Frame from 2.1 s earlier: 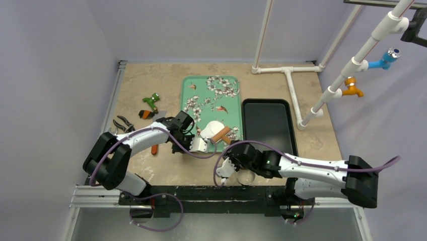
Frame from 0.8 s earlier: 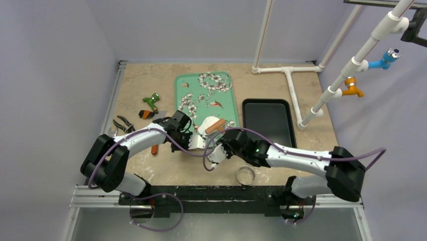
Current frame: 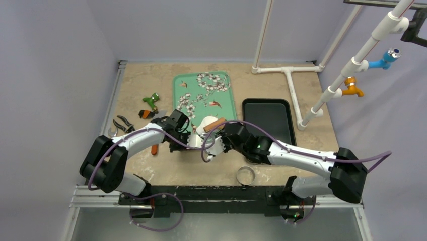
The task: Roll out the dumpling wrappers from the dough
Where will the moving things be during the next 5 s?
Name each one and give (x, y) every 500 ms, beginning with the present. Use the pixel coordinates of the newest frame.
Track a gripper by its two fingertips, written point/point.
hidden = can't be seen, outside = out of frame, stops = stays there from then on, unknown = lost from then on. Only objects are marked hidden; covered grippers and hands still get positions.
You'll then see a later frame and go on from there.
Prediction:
wooden dough roller: (222, 135) hidden hidden (221, 105) (212, 118) (209, 120) (206, 115) (207, 112) (217, 108) (223, 115) (219, 130)
right gripper: (220, 137)/(225, 133) (232, 126)/(237, 122) (235, 113)/(236, 108) (222, 107)/(218, 102) (215, 117)/(209, 114) (212, 118)/(205, 117) (209, 113)/(203, 114) (210, 110)/(204, 112) (220, 109)/(213, 107) (222, 118)/(222, 115) (216, 133)/(222, 129)

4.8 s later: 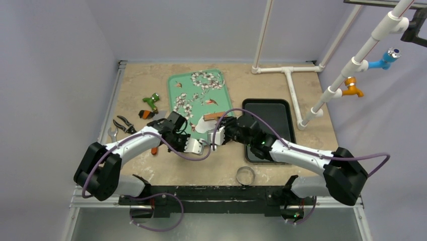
wooden dough roller: (221, 128) (214, 136) (213, 133) (215, 134) (215, 130) (221, 131) (218, 128) (217, 127) (218, 129) (222, 132) (218, 128)
right gripper: (218, 130)/(224, 127) (213, 138)/(218, 134) (212, 136)/(216, 132) (214, 137)/(219, 132) (214, 133)/(218, 129) (219, 134)/(224, 129) (216, 132)/(221, 127) (215, 131)/(220, 126) (216, 132)/(221, 128) (220, 135)/(224, 130) (216, 132)/(221, 127)

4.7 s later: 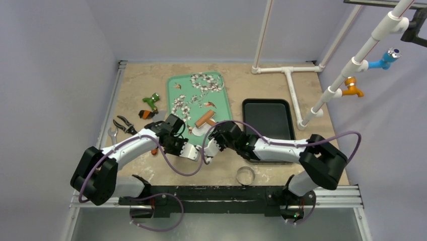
wooden dough roller: (216, 127) (220, 130) (220, 130) (218, 128) (217, 128) (217, 130) (217, 132) (218, 134) (217, 134) (215, 134) (218, 137)
right gripper: (213, 130)/(218, 125) (218, 134)/(223, 129) (218, 133)/(223, 129) (216, 131)/(221, 126) (215, 131)/(220, 126) (215, 133)/(220, 129) (215, 135)/(220, 131) (216, 137)/(221, 133) (215, 137)/(219, 133) (213, 137)/(218, 132) (216, 140)/(220, 135)

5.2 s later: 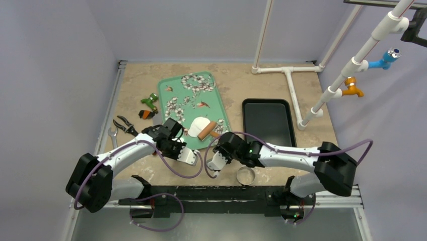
wooden dough roller: (219, 138) (220, 135) (214, 128) (213, 131) (211, 132) (213, 133) (213, 133) (211, 132) (214, 134) stops
right gripper: (217, 141)/(222, 136) (218, 138)/(223, 133) (211, 131)/(216, 126) (211, 134)/(216, 129) (209, 135)/(214, 130) (211, 136)/(215, 131) (211, 136)/(216, 131) (210, 135)/(215, 131) (212, 137)/(217, 132) stops

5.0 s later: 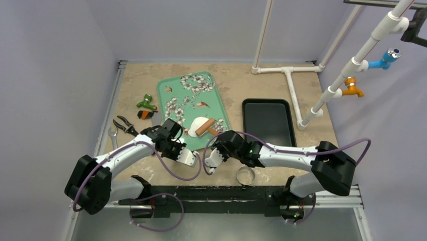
wooden dough roller: (217, 135) (216, 134) (213, 134) (216, 143) (212, 154) (214, 155) (214, 155) (215, 154) (215, 153) (209, 133) (206, 125)
left gripper: (175, 151)/(172, 154) (175, 151)/(172, 154) (175, 151)/(172, 154) (175, 151)/(172, 154) (175, 150)/(172, 155) (176, 145)/(170, 154) (175, 138)/(170, 148) (175, 137)/(169, 147) (175, 136)/(169, 146) (177, 131)/(167, 141) (184, 127)/(175, 147)
right gripper: (215, 138)/(220, 133) (214, 137)/(219, 132) (212, 138)/(217, 133) (216, 150)/(223, 146) (214, 153)/(222, 145) (212, 159)/(220, 147) (209, 168)/(220, 162) (209, 165)/(219, 160) (213, 156)/(219, 152) (208, 137)/(213, 132) (205, 129)/(211, 124)

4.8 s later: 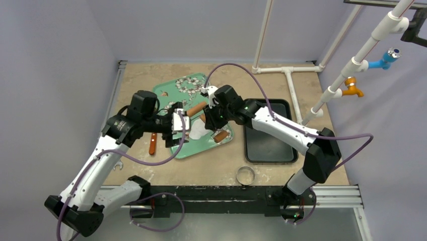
wooden dough roller: (207, 122) (204, 130) (201, 130) (201, 130) (202, 130) (200, 134) (197, 135) (198, 136) (200, 136) (203, 134) (205, 126)
left gripper: (179, 133)/(169, 146) (196, 113)/(187, 149) (197, 121)/(189, 140) (197, 123)/(191, 137) (198, 124)/(193, 135) (193, 129)/(190, 138) (187, 131)/(184, 139) (188, 132)/(185, 140) (189, 134)/(185, 141) (188, 132)/(183, 141) (176, 116)/(170, 130)
right gripper: (206, 127)/(211, 122) (204, 134)/(209, 129) (201, 133)/(207, 128) (201, 132)/(207, 127) (202, 131)/(208, 127) (201, 128)/(212, 129) (211, 121)/(220, 133) (211, 122)/(211, 143) (209, 126)/(206, 145) (206, 131)/(203, 139) (206, 127)/(207, 126)

